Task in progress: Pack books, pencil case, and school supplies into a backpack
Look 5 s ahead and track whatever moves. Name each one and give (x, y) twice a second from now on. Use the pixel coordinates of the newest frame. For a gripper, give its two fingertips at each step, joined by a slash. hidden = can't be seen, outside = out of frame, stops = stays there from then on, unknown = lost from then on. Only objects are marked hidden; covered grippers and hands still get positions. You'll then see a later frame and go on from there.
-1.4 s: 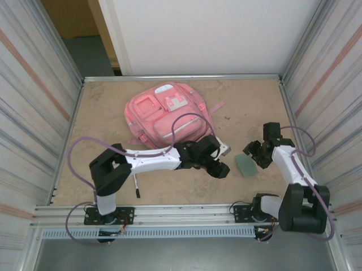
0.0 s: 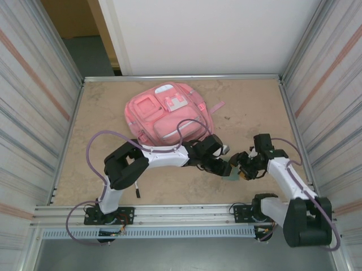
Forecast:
small green notebook: (231, 169) (229, 168) (227, 168) (226, 166) (226, 155) (196, 134) (194, 140) (194, 138) (212, 134) (225, 135) (228, 137)
robot's left gripper: (222, 171)/(230, 173) (218, 168)/(225, 169) (220, 169)/(226, 169) (224, 166)/(226, 166) (222, 155)/(224, 155) (191, 136)/(193, 136) (189, 144)/(189, 144) (189, 139)/(190, 138) (174, 133)/(181, 133) (179, 131)/(188, 136) (186, 135)/(189, 138)
robot's right gripper: (230, 165)/(238, 173) (232, 168)/(239, 175) (228, 168)/(233, 173) (227, 167)/(234, 173) (239, 146)/(248, 156) (215, 140)/(223, 142) (196, 138)/(199, 139) (191, 138)/(193, 139) (206, 136)/(208, 138) (227, 137)/(229, 139) (227, 138)/(229, 140)

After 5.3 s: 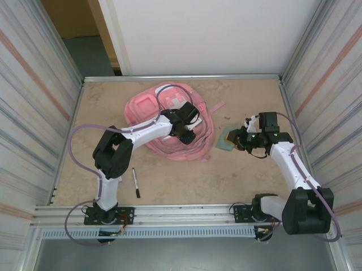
pink backpack: (171, 120) (175, 124) (179, 128) (182, 131) (183, 130) (184, 130) (183, 129) (183, 129) (182, 128) (181, 127) (176, 121)
small green notebook: (227, 138) (216, 139) (204, 139) (194, 138) (190, 133) (185, 128) hidden hidden hidden hidden hidden
robot's left gripper: (185, 133)/(190, 138) (186, 134)/(190, 138) (187, 112)/(187, 112) (188, 109)/(189, 109) (187, 107)/(187, 107) (179, 105)/(179, 105) (184, 112)/(184, 112) (164, 127)/(174, 128) (150, 132)/(159, 130) (157, 137)/(158, 137) (155, 144)/(158, 142)
robot's right gripper: (226, 139)/(227, 141) (224, 139)/(226, 141) (216, 141)/(217, 143) (188, 136)/(190, 138) (175, 119)/(177, 123) (182, 120)/(187, 127) (193, 127)/(201, 135) (226, 132)/(237, 139) (204, 145)/(216, 148) (201, 130)/(210, 134) (198, 123)/(209, 124)

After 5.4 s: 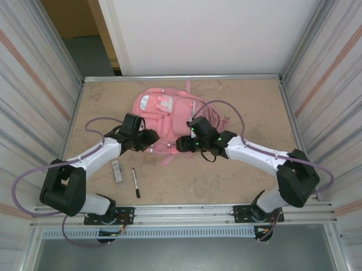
pink backpack: (176, 121) (176, 121) (176, 121) (176, 121) (174, 120) (170, 120) (169, 120) (169, 120) (167, 120) (165, 120) (164, 112)
robot's left gripper: (153, 142)/(158, 138) (156, 140)/(156, 140) (157, 138)/(157, 138) (156, 139)/(156, 139) (149, 141)/(149, 141) (139, 133)/(139, 133) (132, 116)/(132, 116) (134, 127)/(141, 121) (158, 146)/(165, 141) (153, 137)/(153, 137) (146, 124)/(147, 123)
robot's right gripper: (178, 145)/(190, 144) (162, 150)/(172, 149) (168, 147)/(175, 147) (173, 146)/(175, 146) (185, 149)/(187, 150) (201, 142)/(201, 142) (201, 144)/(201, 144) (185, 146)/(185, 146) (175, 150)/(175, 150) (192, 146)/(192, 146) (194, 144)/(195, 144)

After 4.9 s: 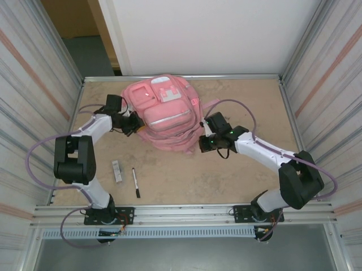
robot's left gripper: (146, 126)/(146, 126) (147, 133)/(153, 128) (158, 132)/(165, 128) (161, 131)/(161, 131) (161, 118)/(161, 118) (160, 119)/(160, 119) (161, 121)/(162, 121) (162, 123)/(162, 123) (162, 123)/(162, 123) (160, 122)/(160, 121) (155, 124)/(160, 118)
robot's right gripper: (201, 145)/(201, 145) (196, 134)/(202, 132) (192, 129)/(199, 128) (189, 132)/(198, 130) (186, 140)/(191, 131) (183, 140)/(187, 130) (183, 139)/(187, 130) (182, 135)/(183, 132) (179, 137)/(182, 133) (185, 133)/(185, 132) (198, 131)/(198, 131)

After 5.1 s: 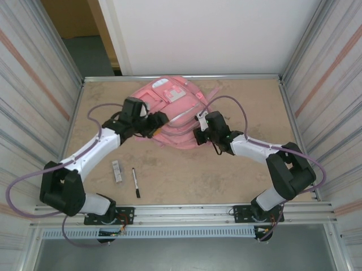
pink backpack: (170, 112) (167, 117) (167, 118) (168, 118) (175, 119) (171, 123) (170, 124) (168, 124) (168, 125) (169, 125) (171, 124)
robot's left gripper: (161, 128)/(169, 121) (161, 132)/(170, 125) (157, 125)/(157, 125) (147, 122)/(147, 122) (136, 124)/(144, 116) (148, 139)/(155, 131) (148, 135)/(148, 135) (148, 136)/(150, 135) (143, 134)/(149, 128) (142, 134)/(148, 128) (151, 127)/(151, 126)
robot's right gripper: (195, 131)/(195, 131) (181, 138)/(181, 138) (194, 133)/(194, 133) (196, 132)/(197, 132) (169, 143)/(169, 142) (158, 149)/(158, 149) (171, 149)/(172, 148) (191, 139)/(193, 138) (188, 134)/(193, 128) (181, 140)/(186, 133) (177, 147)/(181, 138)

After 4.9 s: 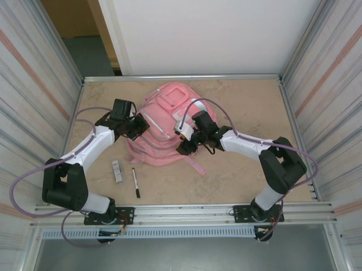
robot's left gripper: (149, 127)/(149, 127) (153, 126)/(153, 126) (153, 128)/(153, 128) (152, 128)/(152, 128) (149, 130)/(149, 130) (147, 133)/(148, 131) (147, 144)/(154, 142) (152, 151)/(160, 153) (152, 151)/(161, 153) (158, 151)/(163, 152) (162, 152)/(168, 154)
robot's right gripper: (177, 148)/(181, 139) (178, 143)/(179, 139) (175, 147)/(177, 142) (174, 144)/(174, 144) (165, 150)/(165, 150) (154, 155)/(156, 155) (160, 148)/(166, 148) (172, 140)/(178, 139) (172, 140)/(179, 139) (172, 140)/(179, 139) (176, 134)/(183, 134)

